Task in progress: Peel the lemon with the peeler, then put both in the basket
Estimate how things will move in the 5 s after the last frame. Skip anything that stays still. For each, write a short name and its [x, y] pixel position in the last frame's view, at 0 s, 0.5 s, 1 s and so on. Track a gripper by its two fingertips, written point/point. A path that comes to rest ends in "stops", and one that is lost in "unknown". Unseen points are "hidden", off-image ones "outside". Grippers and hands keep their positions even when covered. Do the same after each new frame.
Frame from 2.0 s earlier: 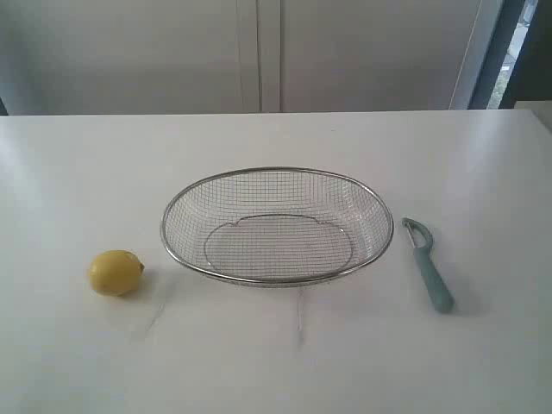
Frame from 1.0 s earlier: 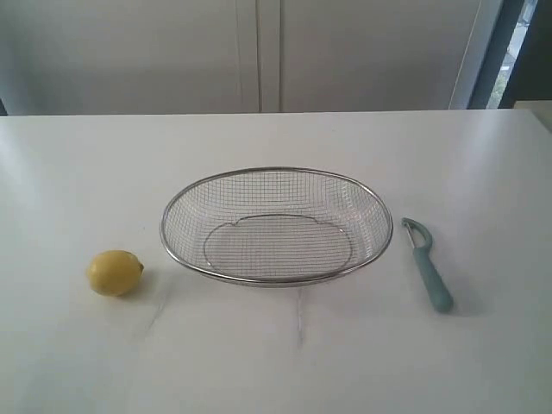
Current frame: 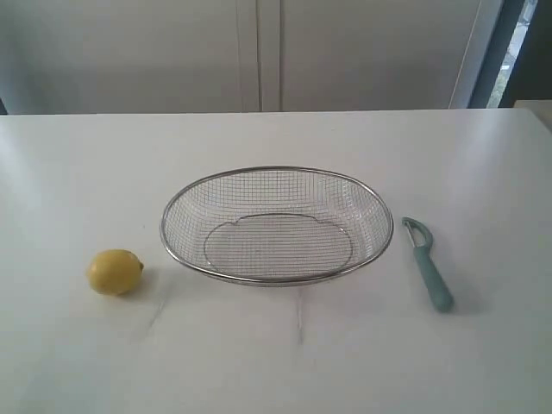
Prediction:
robot's right gripper: outside outside outside outside outside [550, 173]/[550, 173] [530, 155]/[530, 155] [509, 177]/[509, 177] [470, 236]/[470, 236] [436, 245]/[436, 245] [419, 264]/[445, 258]

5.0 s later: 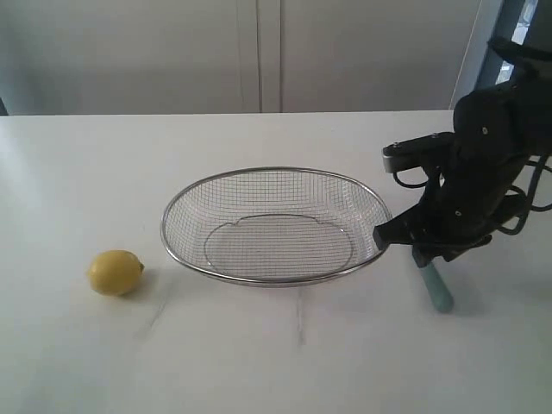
teal peeler: [429, 264] [429, 264] [429, 264] [429, 264] [429, 264] [427, 264] [430, 260] [439, 249] [452, 214] [461, 183] [454, 153]
robot's right gripper: [419, 264]/[445, 258] [415, 261]/[446, 255] [423, 264]/[453, 260] [420, 291]/[450, 287] [418, 299]/[447, 296] [414, 293]/[442, 290] [418, 292]/[439, 291] [427, 294]/[449, 293] [448, 232]/[473, 231] [451, 209]/[477, 208] [432, 171]/[458, 173]

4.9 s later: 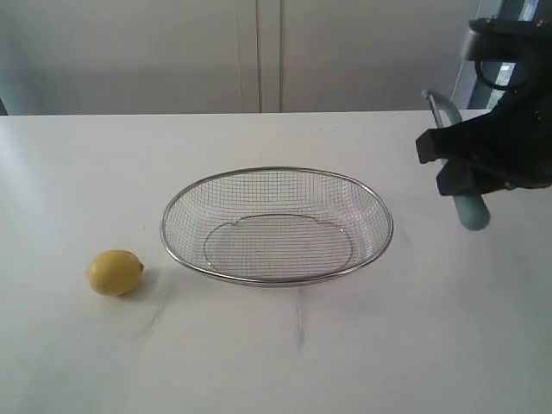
teal peeler: [457, 160] [443, 129] [443, 131] [442, 134] [440, 136] [439, 138] [438, 137] [437, 133] [430, 129] [422, 124] [420, 128]
robot's right gripper: [440, 189]/[467, 189] [423, 157]/[448, 159] [423, 160]/[448, 162] [423, 163]/[448, 165] [422, 164]/[447, 166] [419, 166]/[444, 169] [419, 165]/[444, 168] [418, 163]/[442, 165] [412, 159]/[436, 162] [401, 150]/[424, 154] [400, 155]/[423, 159]

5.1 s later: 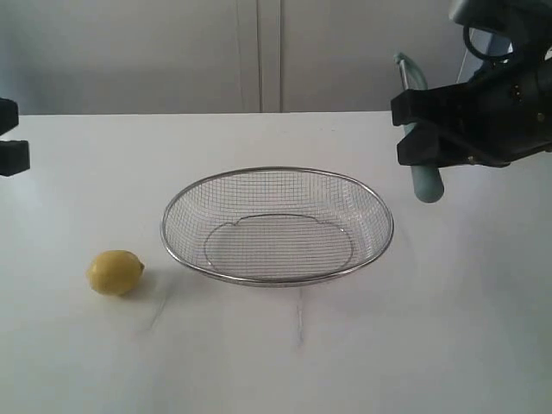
yellow lemon: [115, 273] [115, 273] [115, 273] [115, 273] [115, 273] [115, 273] [115, 273] [115, 273] [114, 267] [112, 259] [111, 250]
robot's left gripper: [6, 110]/[11, 111] [80, 239]/[82, 241] [81, 224]/[84, 226] [69, 232]/[92, 264] [100, 219]/[111, 294] [118, 225]/[123, 298] [124, 244]/[126, 315] [120, 243]/[120, 314] [120, 246]/[121, 317] [118, 266]/[120, 312] [112, 255]/[118, 301]

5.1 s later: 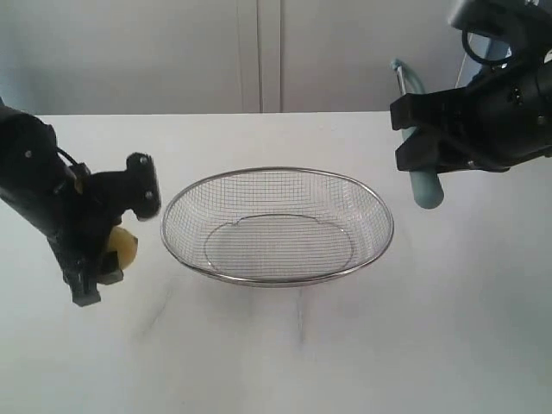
yellow lemon: [110, 248] [93, 165] [67, 111] [63, 101] [104, 117] [143, 135] [168, 147] [193, 160] [199, 163] [198, 163] [194, 161]
teal peeler: [418, 134] [423, 136] [381, 166] [326, 200] [307, 204] [301, 202] [290, 206] [279, 209] [260, 216] [242, 221] [240, 220]
robot's left gripper: [110, 238]/[120, 284] [91, 155]/[124, 198] [52, 95]/[98, 136] [53, 95]/[98, 136] [100, 116]/[143, 148] [167, 140]/[201, 170] [199, 130]/[220, 180] [207, 150]/[225, 197] [209, 155]/[227, 201] [209, 155]/[227, 201] [203, 151]/[222, 199]
robot's right gripper: [398, 162]/[422, 165] [402, 160]/[426, 162] [392, 209]/[414, 210] [307, 232]/[326, 227] [299, 234]/[317, 229] [299, 232]/[317, 228] [294, 247]/[312, 244] [267, 237]/[285, 237] [248, 246]/[267, 245] [230, 252]/[250, 251] [229, 249]/[248, 248]

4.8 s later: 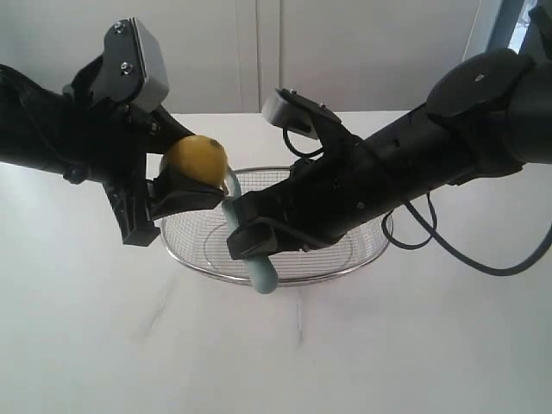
yellow lemon: [195, 162] [192, 160] [191, 164] [193, 167] [192, 169] [192, 170] [193, 171] stops
teal peeler: [241, 219] [239, 221] [245, 207] [246, 199] [247, 178] [266, 143] [297, 155] [306, 177] [279, 197] [252, 217] [236, 229]
robot's left gripper: [204, 153]/[223, 201] [201, 148]/[221, 195] [202, 155]/[222, 201] [202, 158]/[221, 204] [202, 158]/[220, 205] [202, 159]/[220, 205] [202, 161]/[220, 207] [203, 162]/[221, 209] stops
robot's right gripper: [229, 249]/[249, 248] [228, 252]/[248, 251] [233, 236]/[252, 234] [236, 222]/[256, 221] [238, 204]/[258, 203] [247, 167]/[269, 166] [300, 179]/[323, 176] [296, 223]/[317, 222] [246, 265]/[268, 266] [231, 255]/[254, 258] [214, 253]/[238, 256]

